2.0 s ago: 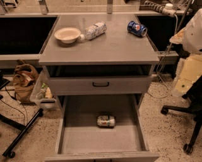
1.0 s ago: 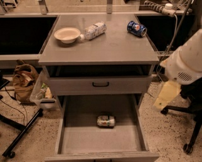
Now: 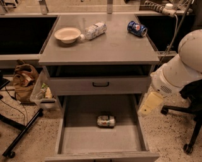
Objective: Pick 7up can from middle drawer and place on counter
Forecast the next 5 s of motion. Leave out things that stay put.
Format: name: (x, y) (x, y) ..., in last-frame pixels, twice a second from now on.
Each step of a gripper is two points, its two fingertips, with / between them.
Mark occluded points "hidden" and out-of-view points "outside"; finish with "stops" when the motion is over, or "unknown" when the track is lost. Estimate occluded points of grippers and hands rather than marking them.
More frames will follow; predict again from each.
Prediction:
robot gripper with yellow fingers: (141, 115)/(141, 104) (123, 124)/(124, 113) (110, 129)/(113, 118) (103, 132)/(106, 121) (102, 134)/(105, 122) (102, 134)/(105, 123) (105, 134)/(107, 122) (100, 126)/(102, 117) (98, 123)/(101, 116) (97, 122)/(100, 116) (97, 124)/(100, 117)

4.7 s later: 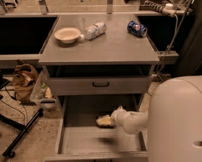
silver 7up can: (106, 121) (106, 121) (106, 121) (106, 121) (106, 121) (105, 121) (105, 121) (107, 119) (111, 114) (114, 109) (115, 105)
robot gripper with yellow fingers: (97, 122)/(100, 116) (96, 125)/(100, 117) (96, 128)/(100, 118) (95, 129)/(99, 118) (96, 127)/(100, 118) (96, 124)/(101, 118) (97, 123)/(104, 116) (100, 121)/(109, 112) (105, 115)/(113, 106) (108, 110)/(116, 100) (109, 107)/(117, 97)

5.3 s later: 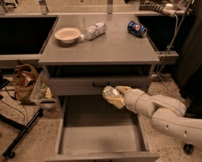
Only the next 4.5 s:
silver 7up can: (113, 97) (102, 84) (99, 73) (100, 63) (102, 50) (103, 41) (104, 43) (105, 46) (106, 45) (107, 45)
robot gripper with yellow fingers: (106, 98)/(115, 87) (94, 86)/(103, 74) (91, 75)/(100, 62) (92, 66)/(101, 52) (94, 52)/(103, 39) (95, 42)/(104, 30) (96, 43)/(105, 32) (97, 47)/(105, 36) (98, 45)/(107, 35) (99, 45)/(108, 35)

